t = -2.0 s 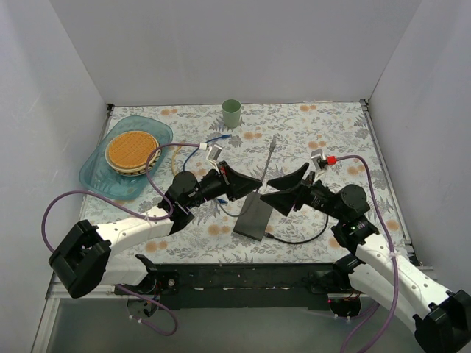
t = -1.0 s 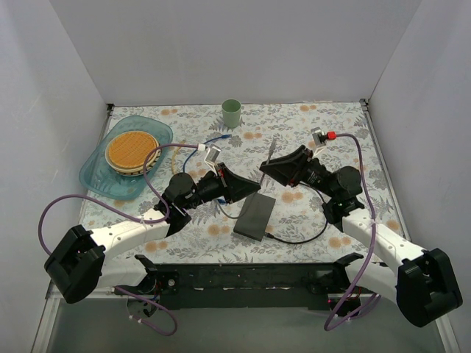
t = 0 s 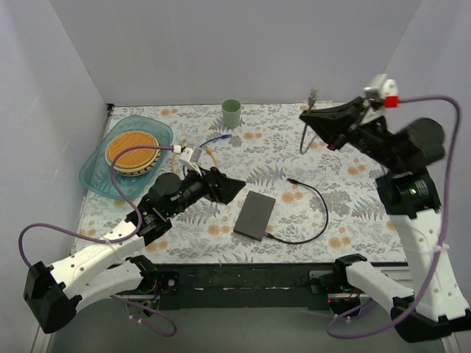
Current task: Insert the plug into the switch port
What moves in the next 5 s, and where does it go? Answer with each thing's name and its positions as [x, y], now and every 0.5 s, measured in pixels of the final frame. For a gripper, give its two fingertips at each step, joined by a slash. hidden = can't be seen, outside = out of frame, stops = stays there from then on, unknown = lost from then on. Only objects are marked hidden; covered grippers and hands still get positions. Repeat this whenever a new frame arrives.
grey network cable: [308, 131] [292, 173] [276, 216] [275, 219] [274, 217] [271, 213] stops
robot's left gripper: [225, 174]/[245, 181] [220, 182]/[241, 186] [224, 190]/[240, 193] [240, 193]/[242, 194] [236, 193]/[238, 192] [225, 193]/[227, 191] stops
robot's right gripper: [301, 112]/[301, 112] [251, 208]/[251, 208] [246, 216]/[246, 216] [244, 217]/[244, 217] [238, 210]/[247, 195] [239, 205]/[250, 193] [233, 209]/[241, 198] [233, 204]/[234, 204] [232, 205]/[237, 200] [231, 206]/[234, 202] [233, 204]/[233, 204]

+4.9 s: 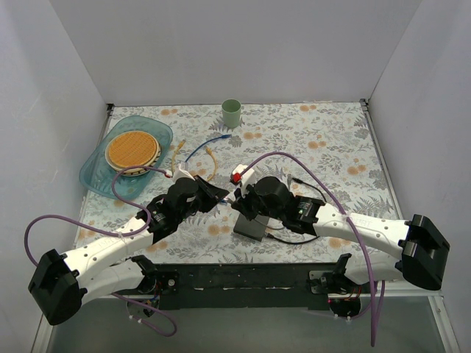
grey network cable: [271, 213] [292, 217] [312, 221] [314, 228] [314, 233] [313, 235] stops
black cable: [308, 216] [310, 218] [313, 219] [316, 223] stops
robot's left gripper: [225, 193]/[227, 191] [215, 199]/[232, 183] [210, 194]/[230, 182] [226, 196]/[247, 187] [232, 199]/[253, 191] [232, 200]/[253, 193] [233, 201]/[254, 194] [234, 201]/[255, 195] [237, 201]/[257, 195] stops
robot's right gripper: [233, 204]/[233, 204] [238, 201]/[238, 201] [280, 202]/[280, 202] [283, 216]/[283, 216] [278, 229]/[278, 229] [274, 233]/[274, 233] [272, 232]/[272, 232] [272, 235]/[272, 235] [270, 232]/[270, 232] [270, 234]/[270, 234] [269, 230]/[269, 230]

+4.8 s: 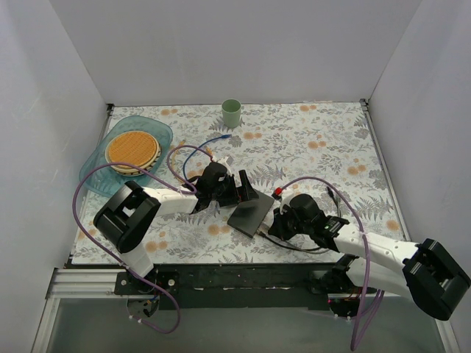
black cable: [313, 226] [313, 226] [304, 231] [300, 232] stops

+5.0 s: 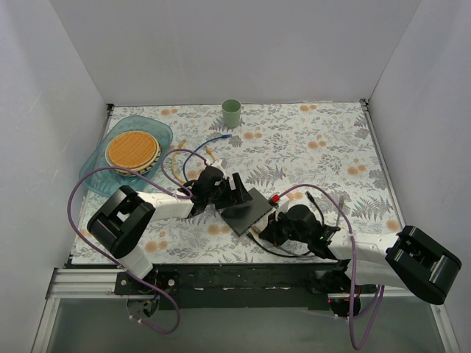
dark grey network switch: [247, 211] [246, 211] [245, 211] [242, 212] [240, 212] [239, 212] [237, 211] [236, 210] [237, 210] [240, 209] [242, 209]
black cable: [298, 232] [297, 232] [296, 231] [293, 227] [291, 228] [290, 227] [288, 226] [288, 226] [287, 228] stops
robot's left gripper: [234, 203]/[251, 199] [233, 204]/[249, 199] [232, 204]/[248, 200] [228, 206]/[245, 202] [228, 206]/[243, 202] [227, 206]/[242, 202] [225, 207]/[238, 204] [225, 206]/[238, 204] [228, 205]/[241, 204] [234, 202]/[246, 201] [237, 202]/[250, 201]
robot's right gripper: [260, 233]/[260, 233] [260, 232]/[260, 232] [260, 232]/[260, 232] [257, 231]/[257, 231] [254, 232]/[254, 232] [253, 231]/[253, 231] [251, 230]/[251, 230] [250, 229]/[250, 229] [250, 229]/[250, 229] [251, 229]/[251, 229] [255, 228]/[255, 228]

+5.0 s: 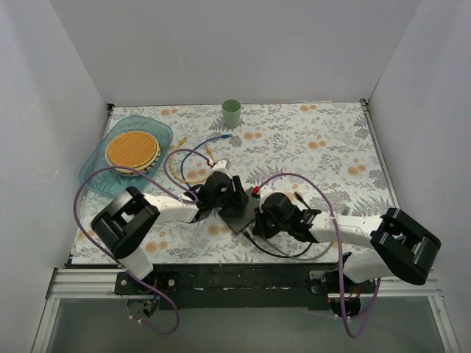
grey network cable: [311, 245] [312, 244] [313, 243] [315, 242] [321, 238] stops
yellow network cable: [194, 168] [194, 168] [194, 168] [194, 168] [194, 168] [194, 168] [194, 168] [194, 167] [198, 165] [233, 156] [249, 179]
black cable: [288, 231] [292, 224] [294, 220] [295, 216] [296, 212] stops
robot's left gripper: [237, 202]/[249, 201] [237, 202]/[249, 200] [236, 202]/[249, 201] [233, 207]/[246, 205] [231, 212]/[245, 208] [222, 211]/[243, 207] [208, 170]/[228, 165] [201, 160]/[213, 157] [207, 145]/[209, 145] [229, 130]/[231, 129] [249, 148]/[251, 148]
robot's right gripper: [254, 228]/[254, 228] [259, 224]/[259, 224] [259, 224]/[259, 224] [261, 225]/[262, 225] [261, 223]/[265, 221] [257, 222]/[267, 216] [257, 219]/[273, 210] [262, 217]/[278, 209] [265, 218]/[282, 210] [263, 204]/[282, 195] [259, 178]/[279, 166]

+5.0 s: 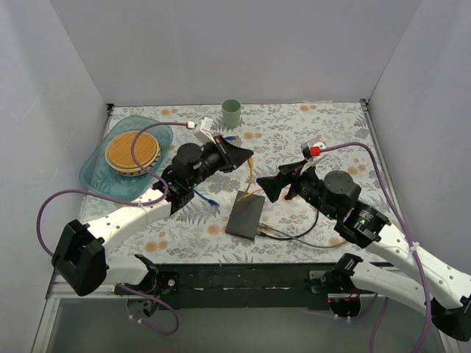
yellow network cable: [249, 182] [245, 185] [244, 185] [244, 184] [246, 185] [247, 190] [251, 197] [253, 222] [258, 218] stops
robot's left gripper: [250, 150]/[251, 150] [247, 149]/[249, 148] [246, 150]/[247, 149] [243, 150]/[245, 149] [231, 154]/[250, 145] [227, 152]/[247, 148] [208, 139]/[231, 155] [242, 159]/[251, 175] [249, 166]/[254, 176] [254, 172]/[255, 176] [233, 154]/[247, 172]
robot's right gripper: [258, 178]/[278, 167] [252, 176]/[268, 166] [247, 170]/[259, 164] [247, 165]/[248, 165] [250, 166]/[250, 166] [246, 174]/[246, 174] [252, 177]/[252, 177] [254, 185]/[254, 185] stops

